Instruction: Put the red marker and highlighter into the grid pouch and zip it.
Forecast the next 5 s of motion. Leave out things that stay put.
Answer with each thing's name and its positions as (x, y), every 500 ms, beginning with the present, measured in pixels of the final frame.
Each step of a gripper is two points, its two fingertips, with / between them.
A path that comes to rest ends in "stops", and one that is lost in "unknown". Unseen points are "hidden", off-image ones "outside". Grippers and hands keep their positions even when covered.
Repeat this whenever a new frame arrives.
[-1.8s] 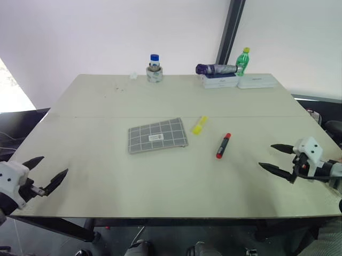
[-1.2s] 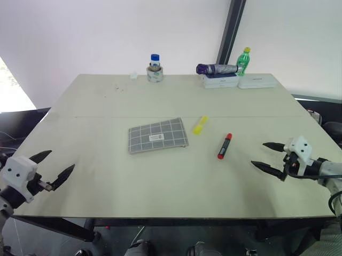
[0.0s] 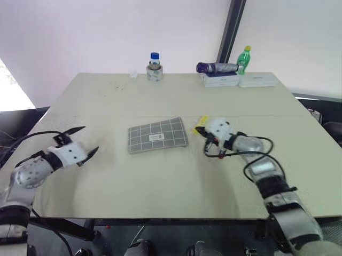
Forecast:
gray grid pouch: (158, 136) (155, 136) (152, 136) (149, 136) (149, 135) (149, 134) (149, 132) (150, 133) (153, 134) stops
left gripper: (85, 126)/(99, 146) (102, 128)/(110, 149) (119, 130)/(120, 153) (128, 134)/(128, 152) (129, 140)/(128, 149) (126, 142)/(126, 145) (123, 140)/(125, 143) (124, 141)/(126, 144) (129, 143)/(131, 146) stops
right gripper: (196, 127)/(195, 128) (189, 128)/(188, 130) (183, 130)/(181, 132) (180, 129)/(178, 131) (182, 127)/(180, 128) (185, 129)/(179, 137) (183, 134)/(172, 146) (171, 138)/(166, 141) (163, 144)/(161, 146) (167, 143)/(161, 150) (169, 140)/(164, 146)

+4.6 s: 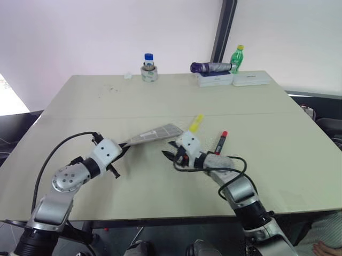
gray grid pouch: (153, 135) (154, 134) (156, 134) (158, 137) (160, 140) (157, 139) (162, 140) (162, 140) (162, 140) (164, 141) (170, 142)
left gripper: (128, 142)/(130, 146) (129, 141)/(131, 144) (130, 140)/(132, 143) (134, 141)/(136, 144) (139, 146)/(141, 149) (142, 151)/(143, 154) (142, 152)/(144, 155) (143, 151)/(145, 154) (143, 151)/(145, 154) (146, 153)/(148, 156) (151, 153)/(152, 156)
right gripper: (168, 142)/(161, 151) (170, 139)/(165, 145) (171, 136)/(168, 139) (171, 141)/(169, 143) (165, 151)/(163, 153) (158, 151)/(156, 153) (163, 159)/(161, 160) (173, 151)/(165, 153) (176, 147)/(170, 149) (169, 149)/(166, 150) (160, 154)/(158, 156)

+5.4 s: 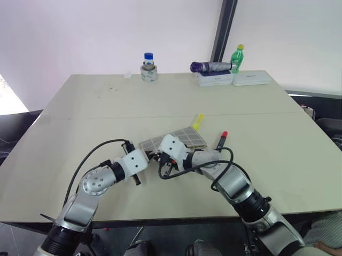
gray grid pouch: (173, 141) (175, 139) (176, 124) (152, 126) (144, 128) (146, 129) (147, 129) (153, 128) (157, 128) (157, 129) (160, 137)
yellow highlighter: (198, 123) (198, 123) (198, 123) (200, 123) (198, 123) (194, 122) (192, 120) (181, 133) (174, 142) (174, 139) (170, 144)
left gripper: (153, 151)/(155, 154) (154, 146)/(157, 148) (146, 134)/(149, 137) (127, 135)/(129, 138) (120, 136)/(122, 139) (121, 137)/(124, 140) (123, 137)/(125, 140) (126, 136)/(128, 139) (129, 135)/(131, 138) (130, 136)/(132, 139) (139, 144)/(141, 147)
right gripper: (154, 155)/(153, 157) (155, 151)/(150, 159) (181, 143)/(175, 158) (199, 129)/(186, 134) (202, 124)/(190, 124) (196, 125)/(189, 125) (196, 126)/(189, 127) (190, 136)/(185, 141) (185, 142)/(182, 151) (185, 139)/(180, 148) (177, 142)/(177, 151)

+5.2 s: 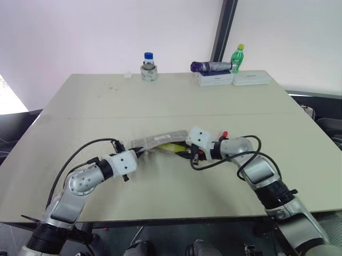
gray grid pouch: (162, 141) (163, 143) (172, 142) (164, 137) (159, 135) (157, 135) (156, 135) (157, 136) (159, 135) (160, 135) (166, 138)
red and black marker: (221, 144) (221, 144) (225, 145) (227, 146) (227, 147) (226, 146) (224, 146) (216, 142) (191, 147) (188, 146) (175, 143)
left gripper: (144, 147)/(145, 151) (148, 148)/(148, 152) (146, 137)/(148, 141) (138, 135)/(139, 138) (133, 134)/(134, 137) (132, 136)/(134, 140) (131, 138)/(133, 141) (132, 140)/(134, 143) (133, 138)/(135, 140) (135, 138)/(136, 141) (146, 139)/(148, 142)
right gripper: (174, 143)/(175, 153) (172, 140)/(169, 159) (180, 143)/(178, 169) (209, 130)/(198, 149) (230, 130)/(213, 142) (232, 135)/(212, 142) (226, 148)/(207, 150) (220, 150)/(214, 151) (202, 150)/(200, 155) (198, 148)/(195, 153) (175, 142)/(176, 147)

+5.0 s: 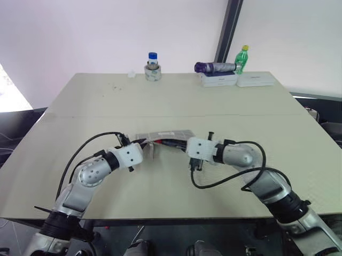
gray grid pouch: (166, 138) (170, 137) (174, 139) (179, 142) (183, 143) (183, 143) (183, 142) (175, 141) (166, 139) (166, 137) (167, 137)
left gripper: (146, 139)/(148, 142) (147, 138)/(148, 142) (149, 137)/(151, 141) (156, 140)/(158, 144) (160, 140)/(161, 143) (160, 140)/(161, 143) (160, 140)/(161, 143) (154, 142)/(156, 147) (144, 144)/(145, 148) (145, 141)/(146, 145) (146, 140)/(148, 143)
right gripper: (175, 142)/(176, 147) (174, 136)/(180, 156) (180, 151)/(175, 166) (168, 147)/(162, 153) (162, 148)/(156, 155) (161, 148)/(156, 153) (161, 148)/(159, 150) (183, 152)/(181, 154) (202, 155)/(200, 156) (180, 153)/(174, 162) (165, 143)/(156, 153)

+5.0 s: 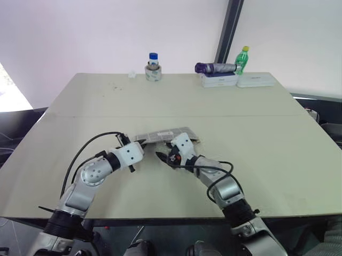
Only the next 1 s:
gray grid pouch: (167, 137) (169, 139) (162, 142)
left gripper: (146, 140)/(148, 143) (146, 143)/(148, 147) (135, 141)/(138, 149)
right gripper: (165, 143)/(156, 153) (185, 147)/(183, 148) (213, 146)/(207, 153)

